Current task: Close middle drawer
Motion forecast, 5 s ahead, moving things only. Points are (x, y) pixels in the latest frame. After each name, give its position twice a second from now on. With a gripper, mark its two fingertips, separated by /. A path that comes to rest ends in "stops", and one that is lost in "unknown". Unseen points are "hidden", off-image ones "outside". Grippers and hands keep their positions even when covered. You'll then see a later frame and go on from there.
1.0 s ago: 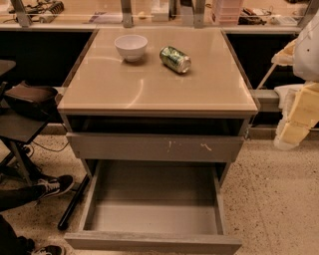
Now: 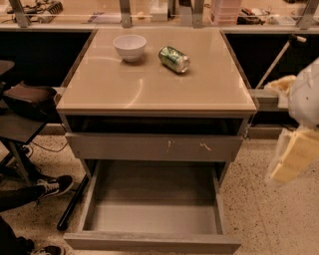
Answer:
grey wooden drawer: (155, 203) (155, 203) (155, 203) (155, 203) (155, 203) (155, 203) (155, 203) (155, 203) (155, 203) (155, 200) (155, 196)
robot gripper: (266, 88)/(272, 182) (249, 128)/(238, 222) (236, 160)/(215, 244) (231, 190)/(206, 253) (228, 221)/(203, 253) (227, 241)/(201, 253) outside outside outside (180, 243)/(156, 253) (177, 238)/(153, 253)

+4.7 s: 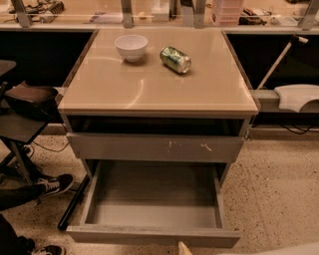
grey wooden drawer: (155, 199) (155, 195) (155, 191) (156, 184) (156, 176) (156, 176) (156, 176) (156, 175) (156, 173) (157, 171) (157, 167)
robot gripper: (180, 243)/(156, 253) (176, 236)/(151, 253) (171, 229)/(147, 253) (169, 220)/(144, 253) (157, 202)/(132, 252) (147, 200)/(125, 250) (151, 201)/(127, 251) (162, 202)/(134, 246) (174, 202)/(140, 241) (177, 200)/(143, 235) (179, 195)/(145, 225)

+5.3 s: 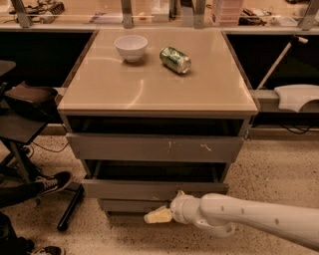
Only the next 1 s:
grey wooden drawer: (157, 164) (157, 157) (157, 157)
robot gripper: (180, 191)/(146, 219) (180, 187)/(146, 214) (174, 183)/(143, 208)

